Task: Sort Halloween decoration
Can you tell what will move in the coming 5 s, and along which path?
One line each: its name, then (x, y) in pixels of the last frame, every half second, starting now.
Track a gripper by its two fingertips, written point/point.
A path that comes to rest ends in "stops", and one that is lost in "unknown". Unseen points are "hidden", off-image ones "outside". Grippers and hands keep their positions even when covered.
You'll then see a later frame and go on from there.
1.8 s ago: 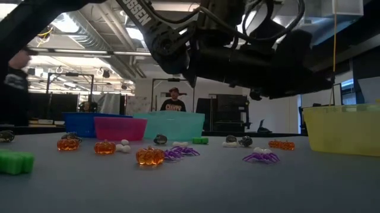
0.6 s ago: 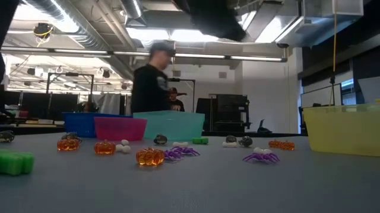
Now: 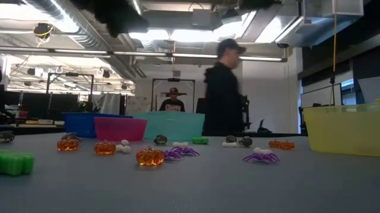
robot's left gripper: (147, 32)/(147, 26) (127, 46)/(126, 40) (124, 58)/(123, 53) (124, 57)/(124, 52) (124, 57)/(124, 52) (124, 56)/(124, 51) stops
robot's right gripper: (242, 2)/(239, 10) (235, 30)/(230, 38) (222, 69)/(218, 75) (224, 89)/(217, 96) (225, 119)/(220, 118) (230, 131)/(226, 129) (233, 144)/(228, 141) stops

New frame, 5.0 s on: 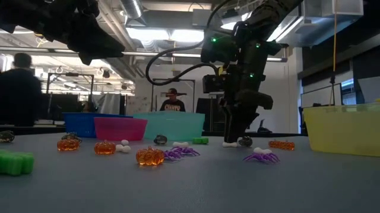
smoky gray toy skull: (231, 140) (235, 130) (213, 111) (191, 92) (169, 73) (172, 76) hidden hidden hidden hidden hidden
robot's left gripper: (125, 54)/(125, 49) (125, 54)/(125, 49) (125, 53)/(125, 48) (125, 53)/(125, 48) (125, 53)/(125, 48) (125, 53)/(125, 48) (125, 53)/(125, 48) (128, 48)/(128, 41) (117, 29)/(118, 23) (84, 58)/(81, 52) (55, 81)/(49, 76)
robot's right gripper: (231, 144)/(228, 142) (232, 132)/(229, 131) (210, 105)/(208, 105) (181, 89)/(180, 86) (166, 76)/(165, 74) (169, 78)/(168, 77) (169, 80)/(169, 76) (169, 81)/(169, 76) (169, 80)/(170, 77) (174, 86)/(174, 82) (176, 87)/(176, 84)

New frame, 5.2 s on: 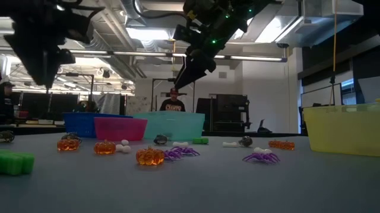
smoky gray toy skull: (6, 137) (6, 137) (6, 137) (6, 137) (6, 137) (6, 137) (6, 137) (41, 119) (99, 89) (158, 59) (173, 64)
robot's left gripper: (47, 89)/(39, 85) (25, 100)/(16, 98) (3, 120)/outside outside (0, 147)/outside (0, 147)/outside outside (40, 128)/(39, 126) (123, 95)/(125, 91) (164, 61)/(166, 59) (176, 73)/(179, 72)
robot's right gripper: (177, 88)/(176, 84) (178, 89)/(177, 85) (178, 89)/(177, 85) (178, 89)/(177, 85) (178, 89)/(177, 85) (178, 89)/(177, 85) (178, 89)/(177, 85) (178, 89)/(177, 85) (189, 84)/(187, 80) (213, 75)/(209, 73) (216, 76)/(211, 74)

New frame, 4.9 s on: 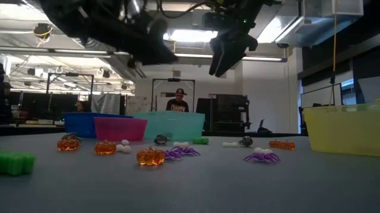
smoky gray toy skull: (172, 59) (177, 84) (181, 104) hidden hidden hidden hidden hidden hidden hidden hidden
robot's left gripper: (174, 63)/(177, 61) (174, 102)/(177, 102) (173, 103)/(178, 103) (172, 104)/(179, 102) (174, 86)/(180, 83) (160, 69)/(165, 65) (157, 67)/(162, 63) stops
robot's right gripper: (217, 76)/(211, 74) (215, 76)/(210, 74) (215, 76)/(210, 74) (215, 76)/(210, 74) (221, 78)/(215, 77) (240, 81)/(231, 85) (248, 110)/(241, 113) (215, 106)/(214, 112) (198, 110)/(199, 113) (197, 142)/(201, 140) (197, 147)/(200, 145)

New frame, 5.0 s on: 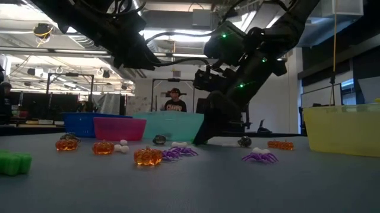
robot's left gripper: (156, 69)/(161, 65) (156, 69)/(161, 65) (156, 68)/(161, 64) (154, 53)/(158, 47) (146, 31)/(150, 23) (143, 23)/(146, 15) (143, 22)/(146, 13) (143, 21)/(146, 12) (143, 21)/(146, 12) (144, 21)/(146, 12) (144, 17)/(144, 7)
robot's right gripper: (197, 147)/(200, 145) (197, 146)/(198, 146) (194, 144)/(195, 144) (165, 109)/(166, 110) (139, 64)/(140, 65) (134, 50)/(136, 51) (121, 64)/(124, 65) (113, 74)/(116, 74) (112, 75)/(119, 76) (127, 82)/(133, 83) (168, 91)/(171, 91)

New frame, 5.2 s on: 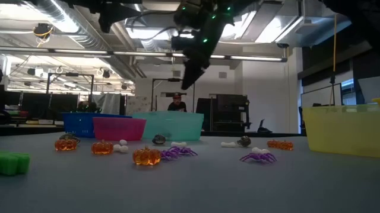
smoky gray toy skull: (69, 139) (69, 139) (69, 139) (69, 139) (69, 139) (69, 139) (69, 139) (69, 139) (69, 139) (70, 138) (108, 118)
robot's left gripper: (143, 11)/outside (138, 11)/outside (134, 22)/(128, 5) (87, 63)/(84, 41) (81, 100)/(77, 90) (81, 121)/(77, 117) (79, 127)/(75, 126) (69, 149)/(63, 151) (68, 150)/(63, 151) (69, 150)/(66, 151) (83, 144)/(81, 144)
robot's right gripper: (184, 88)/(186, 88) (228, 76)/(228, 76) (255, 78)/(256, 80) (265, 85)/(261, 88) stops

